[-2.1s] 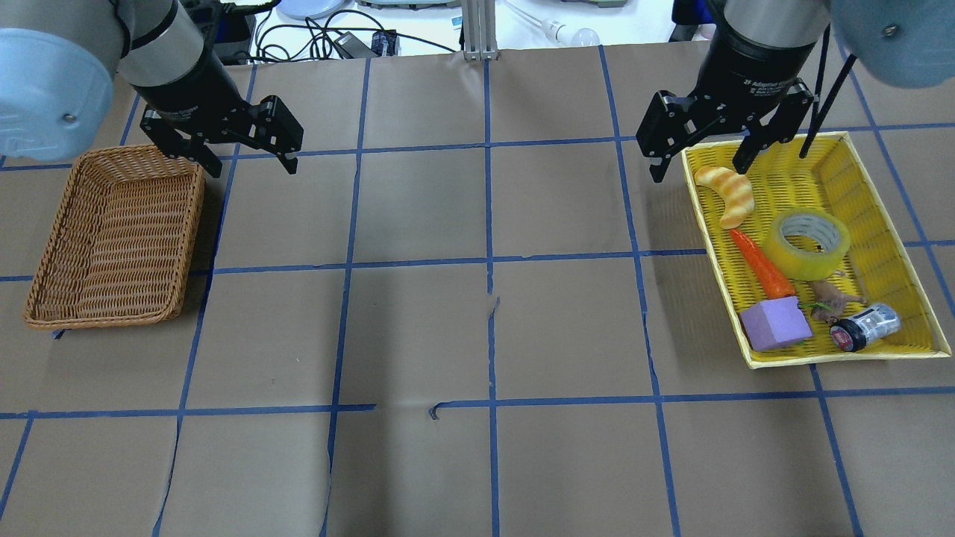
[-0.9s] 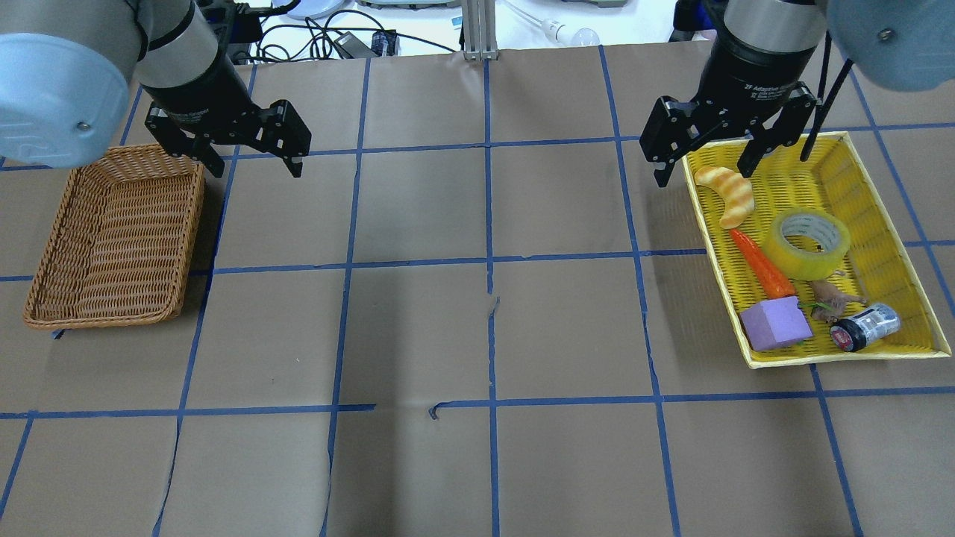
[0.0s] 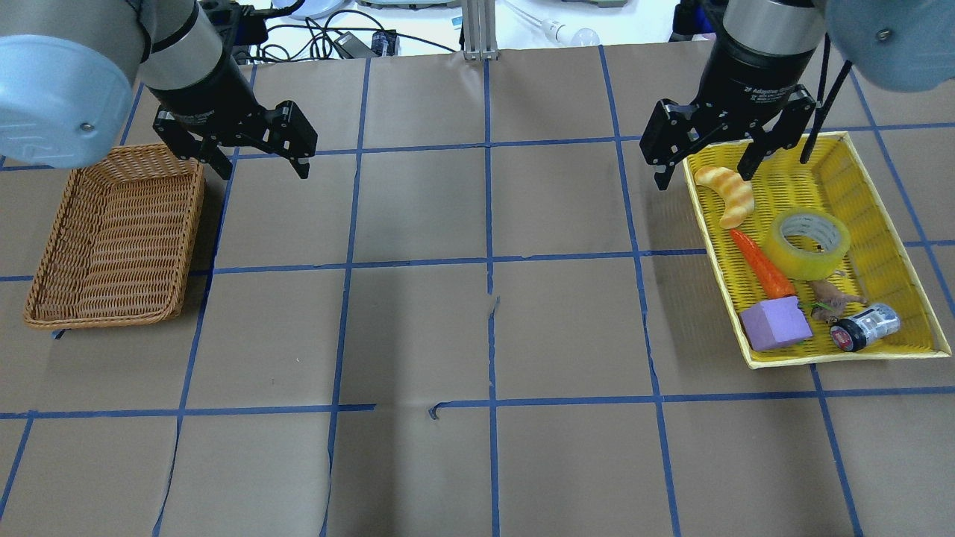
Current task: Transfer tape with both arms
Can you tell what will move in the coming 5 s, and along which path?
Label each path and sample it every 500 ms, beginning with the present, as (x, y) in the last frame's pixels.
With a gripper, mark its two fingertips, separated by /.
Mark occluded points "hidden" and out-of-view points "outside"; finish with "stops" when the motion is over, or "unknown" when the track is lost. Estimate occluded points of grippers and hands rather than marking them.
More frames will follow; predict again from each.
yellow tape roll: (807, 243) (807, 243) (807, 243) (807, 243) (807, 243) (820, 230) (835, 214) (744, 188) (607, 214) (480, 283) (448, 316)
robot's right gripper: (663, 183)/(739, 174) (669, 182)/(745, 173) (760, 194)/(836, 176) (782, 222)/(841, 200) (770, 251)/(820, 230) (784, 259)/(807, 251) (794, 225)/(808, 221) (709, 178)/(724, 177) (546, 206)/(560, 207) (443, 265)/(456, 269) (417, 297)/(433, 302)

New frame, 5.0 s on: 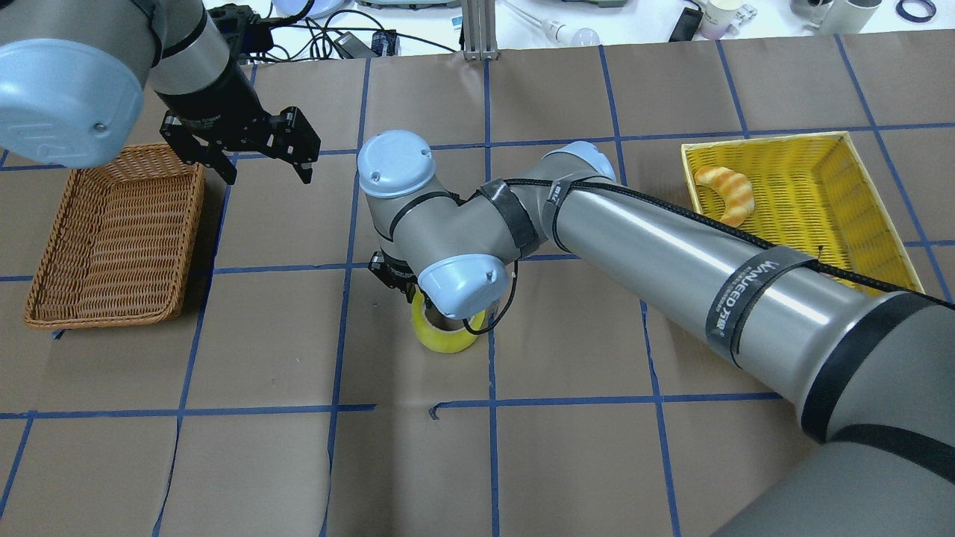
yellow tape roll: (448, 316) (444, 315) (443, 315) (443, 315) (443, 315) (443, 315) (443, 313) (423, 292) (349, 260) (267, 234) (146, 236)
robot's left gripper: (236, 178)/(305, 176) (237, 181)/(306, 179) (267, 201)/(332, 195) (342, 244)/(401, 239) (373, 284)/(428, 279) (382, 296)/(434, 293) (389, 304)/(437, 301) (409, 301)/(421, 300) (359, 279)/(371, 280) (235, 227)/(248, 229) (122, 230)/(134, 233)
robot's right gripper: (417, 297)/(433, 302) (410, 275)/(454, 288) (494, 209)/(554, 222) (616, 187)/(685, 192) (655, 189)/(731, 191) (655, 184)/(732, 187) stops

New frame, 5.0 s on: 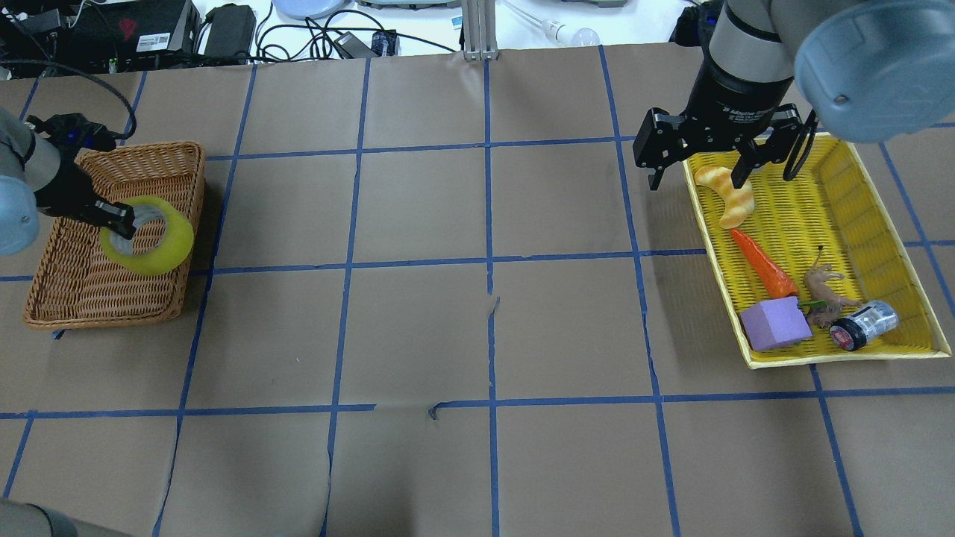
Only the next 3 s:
yellow tape roll: (146, 236) (111, 239) (126, 240) stops
robot's left gripper: (122, 230)/(134, 233) (83, 230)/(95, 233) (91, 219)/(111, 225) (80, 177)/(132, 186) (137, 168)/(196, 167) (214, 170)/(279, 166) (216, 156)/(286, 153)

